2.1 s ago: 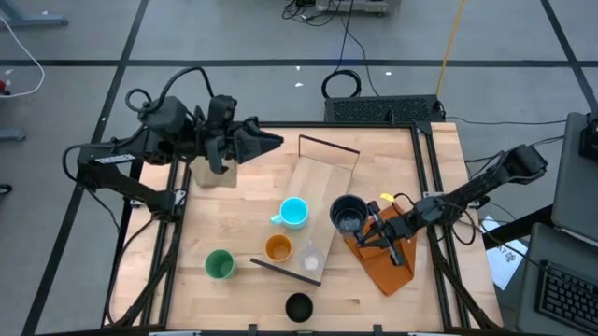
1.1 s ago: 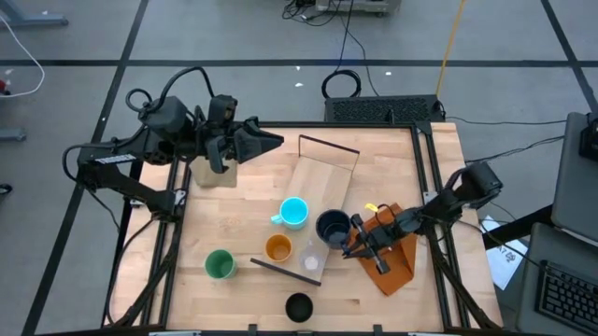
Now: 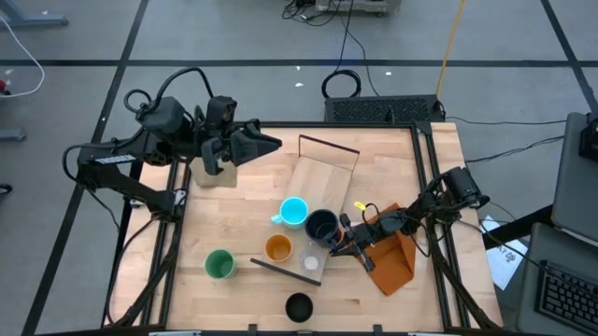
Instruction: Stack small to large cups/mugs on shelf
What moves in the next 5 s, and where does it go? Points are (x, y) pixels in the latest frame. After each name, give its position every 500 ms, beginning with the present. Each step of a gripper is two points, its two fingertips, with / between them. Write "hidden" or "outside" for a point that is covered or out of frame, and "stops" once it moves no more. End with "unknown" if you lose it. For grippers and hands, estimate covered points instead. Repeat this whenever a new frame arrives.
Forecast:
robot's left gripper: (282, 143)/(278, 146) (282, 143)/(278, 146) (282, 146)/(278, 148) (282, 147)/(278, 150) (283, 148)/(279, 151) (283, 150)/(279, 153) (283, 152)/(280, 154) (283, 152)/(280, 154) (283, 152)/(280, 155) (286, 159)/(284, 162) (285, 154)/(286, 157)
robot's right gripper: (330, 255)/(330, 254) (329, 254)/(328, 253) (326, 256)/(324, 251) (325, 255)/(322, 245) (328, 262)/(323, 251) (326, 259)/(321, 245) (325, 258)/(322, 243) (325, 255)/(322, 241) (332, 250)/(330, 236) (340, 254)/(338, 240) (361, 238)/(354, 228)

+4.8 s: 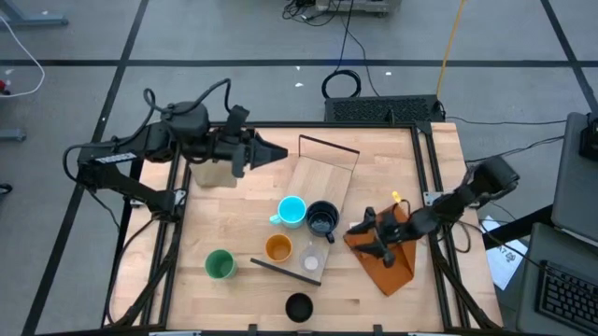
robot's left gripper: (288, 152)/(288, 155) (277, 176)/(278, 179) (268, 228)/(270, 233) (259, 254)/(260, 259) (264, 232)/(266, 237) (251, 207)/(253, 211) (237, 190)/(238, 195) (239, 183)/(241, 187) (242, 176)/(244, 180) stops
robot's right gripper: (351, 247)/(346, 234) (382, 236)/(369, 229) (403, 231)/(386, 226) (384, 223)/(371, 218) (361, 255)/(352, 238) (324, 264)/(316, 245) (303, 272)/(294, 254) (327, 308)/(313, 293) (320, 311)/(306, 298) (325, 318)/(311, 306) (319, 326)/(306, 316)

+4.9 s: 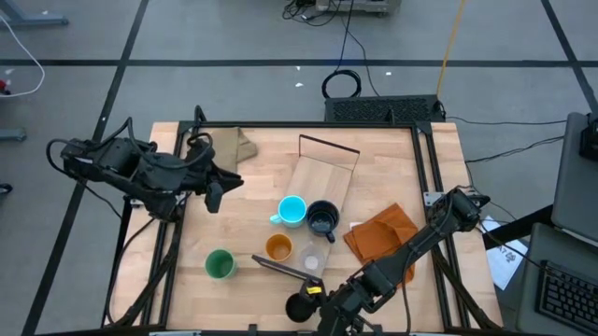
tall black cup: (299, 307) (299, 307) (300, 307) (303, 304) (298, 303) (292, 273) (285, 235) (294, 220) (304, 222) (310, 231) (307, 238)
robot's left gripper: (242, 178)/(244, 182) (242, 180)/(244, 184) (243, 187)/(245, 191) (248, 193)/(250, 198) (248, 195)/(250, 200) (248, 207)/(249, 212) (251, 215)/(251, 219) (260, 199)/(260, 205) (276, 207)/(282, 223) (284, 223)/(289, 236) (286, 241)/(289, 254)
robot's right gripper: (320, 326)/(307, 315) (317, 331)/(305, 321) (316, 324)/(305, 315) (315, 314)/(314, 313) (312, 314)/(312, 314) (304, 295)/(304, 295) (294, 248)/(294, 248) (309, 232)/(309, 232) (319, 229)/(319, 229) (324, 239)/(324, 239) (325, 242)/(325, 242)

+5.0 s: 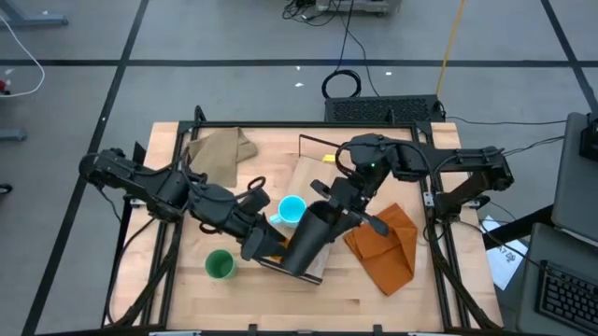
tall black cup: (307, 238) (305, 243) (303, 246) (301, 250) (300, 253) (302, 248) (303, 243) (305, 239) (306, 240) (308, 241) (307, 221)
robot's left gripper: (286, 241)/(289, 254) (290, 252)/(293, 265) (296, 258)/(299, 271) (299, 261)/(301, 273) (300, 259)/(302, 272) (302, 253)/(304, 266) (303, 243)/(307, 257) (302, 249)/(305, 261) (305, 249)/(307, 260) (302, 254)/(304, 265) (300, 232)/(305, 245)
robot's right gripper: (325, 242)/(325, 242) (321, 243)/(321, 243) (318, 245)/(318, 245) (317, 251)/(317, 251) (317, 251)/(316, 250) (317, 245)/(309, 241) (318, 237)/(306, 231) (321, 232)/(308, 226) (319, 219)/(307, 213) (324, 213)/(307, 206) (349, 167)/(330, 158)

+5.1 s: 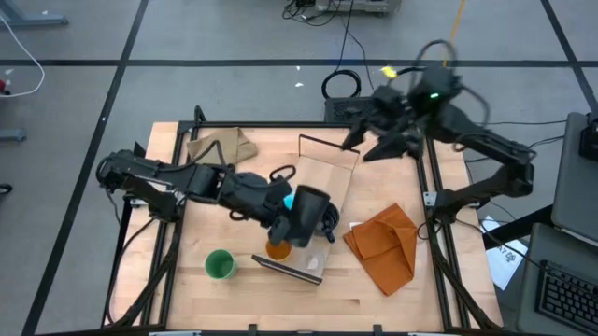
tall black cup: (306, 216) (295, 166) (281, 133) (295, 155) (306, 171) (306, 163) (303, 161) (305, 165) stops
robot's left gripper: (302, 225)/(307, 237) (291, 172)/(303, 185) (275, 138)/(290, 150) (291, 156)/(306, 167) (301, 172)/(309, 187) (302, 164)/(305, 179) (302, 162)/(301, 176) (301, 164)/(300, 179) (307, 169)/(306, 183) stops
robot's right gripper: (362, 159)/(342, 149) (407, 144)/(386, 131) (416, 142)/(395, 130) (415, 141)/(394, 130) (411, 140)/(392, 131) (395, 131)/(380, 123) (391, 123)/(377, 117) (383, 117)/(371, 111) (376, 122)/(364, 117) stops

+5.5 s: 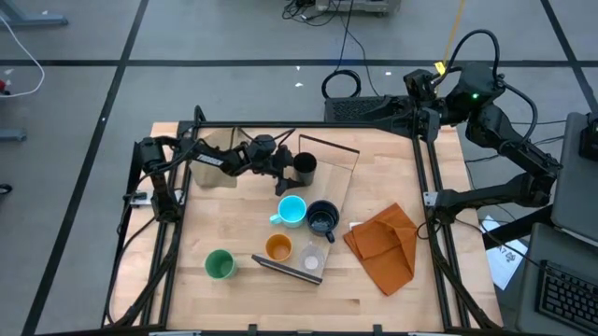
robot's left gripper: (304, 168)/(304, 185) (297, 164)/(298, 181) (283, 169)/(283, 187) (249, 196)/(250, 208) (217, 229)/(221, 237) (205, 247)/(212, 258) (210, 245)/(218, 256) (206, 245)/(215, 257) (209, 249)/(216, 260) (215, 251)/(215, 252) (211, 252)/(211, 253)
robot's right gripper: (372, 123)/(361, 118) (372, 124)/(361, 118) (378, 124)/(364, 118) (372, 133)/(361, 125) (370, 151)/(359, 141) (371, 155)/(359, 145) (371, 155)/(359, 145) (371, 155)/(359, 145) (371, 155)/(359, 145) (370, 155)/(359, 145) (352, 177)/(346, 169)

